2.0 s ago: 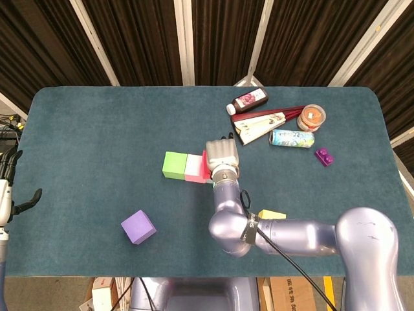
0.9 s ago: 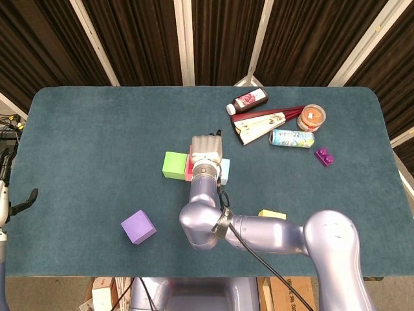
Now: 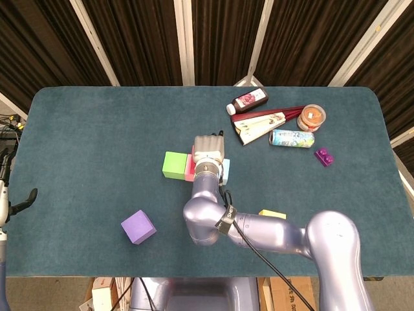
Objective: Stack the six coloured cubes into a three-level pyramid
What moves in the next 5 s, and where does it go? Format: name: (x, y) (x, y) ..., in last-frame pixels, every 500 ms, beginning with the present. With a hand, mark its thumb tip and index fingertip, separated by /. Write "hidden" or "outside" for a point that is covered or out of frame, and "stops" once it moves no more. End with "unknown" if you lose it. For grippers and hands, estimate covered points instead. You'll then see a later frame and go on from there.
left robot hand: (36, 189)/(17, 144) (36, 189)/(17, 144) (36, 189)/(17, 144) (36, 189)/(17, 144) (36, 189)/(17, 144) (37, 189)/(17, 146) (37, 189)/(17, 146) (38, 189)/(18, 147) (43, 191)/(26, 153) (56, 194)/(47, 155) (78, 194)/(82, 153)
right robot hand: (201, 171)/(200, 143) (202, 172)/(201, 144) (202, 171)/(201, 143) (203, 171)/(202, 143) (204, 172)/(203, 144) (203, 173)/(202, 144) (201, 174)/(201, 142) (199, 174)/(198, 133) (230, 172)/(235, 128) (294, 183)/(308, 139) (333, 212)/(351, 171)

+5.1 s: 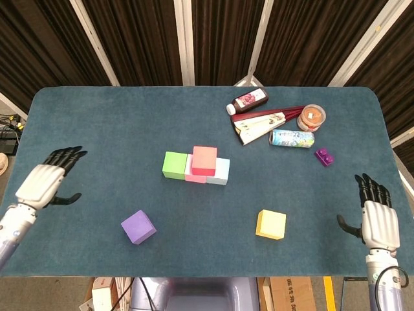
left robot hand: (81, 194)/(87, 152) (109, 207)/(133, 168) (121, 221)/(151, 187) (121, 229)/(154, 196) (118, 232)/(151, 199) (118, 236)/(153, 206) (119, 236)/(152, 208) (123, 236)/(154, 211) (127, 237)/(155, 215) stops
right robot hand: (338, 216)/(356, 176) (348, 210)/(370, 173) (348, 209)/(370, 172) (342, 215)/(353, 176) (336, 216)/(343, 178) (337, 216)/(348, 178) (338, 216)/(351, 178) (339, 216)/(354, 178) stops

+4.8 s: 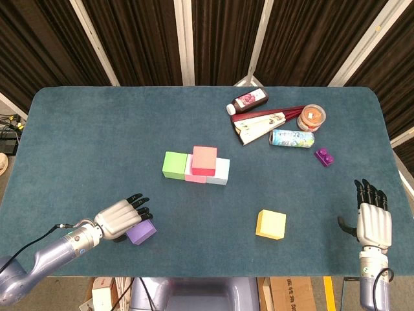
purple cube: (139, 227) (139, 227) (138, 227) (125, 217) (106, 190) (113, 173) (111, 171) (108, 169) stops
left robot hand: (127, 238)/(152, 216) (127, 236)/(151, 216) (126, 235)/(149, 216) (112, 226)/(131, 204) (96, 202)/(108, 176) (109, 185)/(113, 160) (110, 183)/(111, 157) (107, 182)/(107, 152) (103, 183)/(105, 148) (91, 182)/(95, 144) (78, 189)/(79, 148)

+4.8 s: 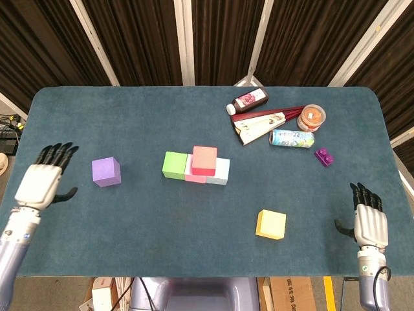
purple cube: (107, 172) (107, 172) (107, 172) (107, 172) (107, 172) (107, 172) (107, 172) (107, 171) (108, 170) (119, 161) (145, 155)
left robot hand: (76, 189)/(78, 147) (80, 191)/(80, 149) (85, 191)/(84, 150) (97, 185)/(97, 147) (101, 184)/(102, 150) (104, 182)/(105, 153) (104, 182)/(105, 155) (105, 180)/(106, 156) (106, 179)/(108, 155) (115, 172)/(121, 145) (140, 166)/(149, 139)

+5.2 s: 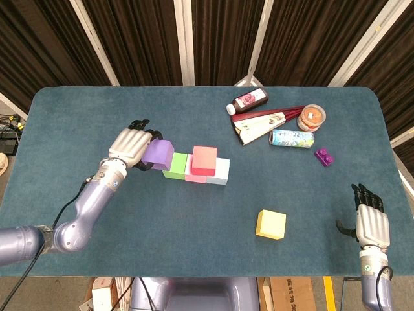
purple cube: (158, 155) (162, 155) (165, 155) (170, 156) (174, 157) (177, 158) (179, 159) stops
left robot hand: (153, 165)/(162, 139) (158, 165)/(165, 139) (160, 165)/(167, 139) (165, 166)/(172, 140) (169, 167)/(176, 141) (173, 168)/(179, 142) (175, 169)/(181, 143) (177, 169)/(183, 143) stops
right robot hand: (337, 220)/(353, 185) (336, 218)/(350, 180) (333, 213)/(342, 175) (332, 211)/(339, 173) (332, 212)/(338, 175) (328, 215)/(331, 177) (328, 216)/(331, 178) (329, 215)/(333, 177) (330, 214)/(335, 177) stops

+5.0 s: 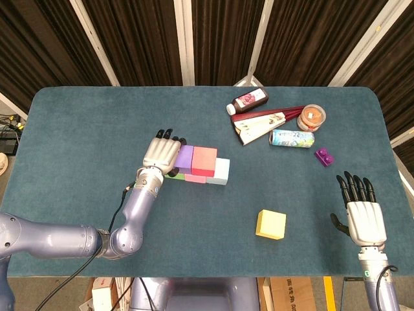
left robot hand: (178, 169)/(186, 143) (178, 170)/(186, 141) (176, 170)/(186, 133) (160, 155)/(169, 111) (91, 163)/(92, 117) (72, 185)/(72, 142) (65, 204)/(62, 164) (68, 209)/(64, 170) (66, 208)/(60, 169) stops
right robot hand: (332, 214)/(338, 176) (332, 214)/(338, 176) (332, 214)/(338, 175) (325, 220)/(328, 181) (315, 231)/(316, 190) (306, 240)/(305, 198) (284, 242)/(280, 200) (269, 239)/(265, 198) (263, 235)/(261, 196) (269, 236)/(267, 202) (273, 239)/(270, 207)

